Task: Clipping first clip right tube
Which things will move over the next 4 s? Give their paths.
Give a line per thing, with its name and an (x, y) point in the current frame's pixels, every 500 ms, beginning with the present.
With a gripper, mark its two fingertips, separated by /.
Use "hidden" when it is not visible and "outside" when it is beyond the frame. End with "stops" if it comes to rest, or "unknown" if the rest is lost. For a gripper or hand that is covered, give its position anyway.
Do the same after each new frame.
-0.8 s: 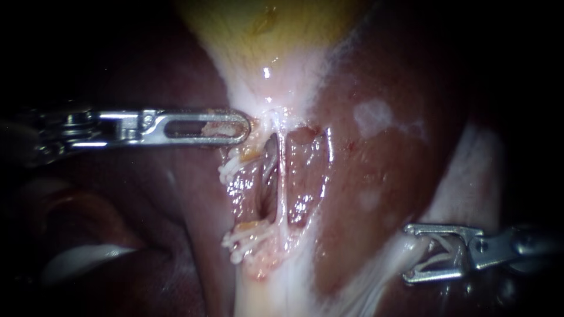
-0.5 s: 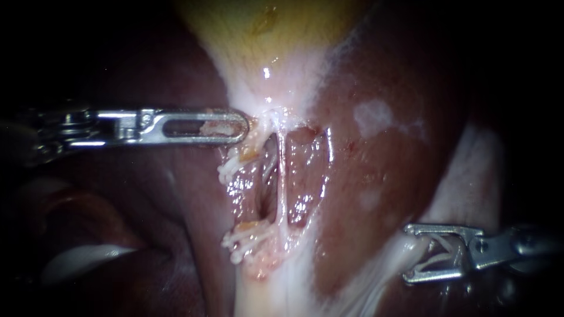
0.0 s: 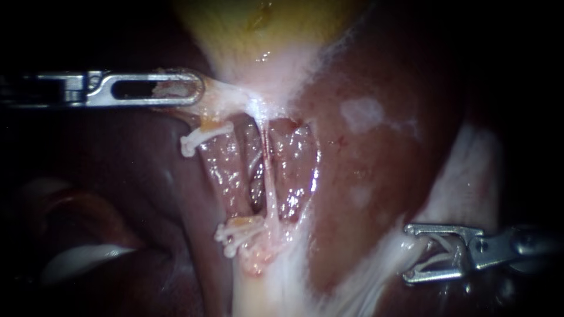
white surgical clip: (434, 253) (418, 247) (403, 241) (329, 208) (280, 188) (268, 194) (261, 202) (259, 204) (257, 206)
right gripper: (405, 229)/(405, 277) (388, 224)/(386, 272) (370, 219)/(368, 267) (305, 188)/(296, 232) (261, 171)/(247, 210) (249, 178)/(236, 216) (239, 189)/(231, 223) (234, 196)/(231, 218) (229, 203)/(230, 214)

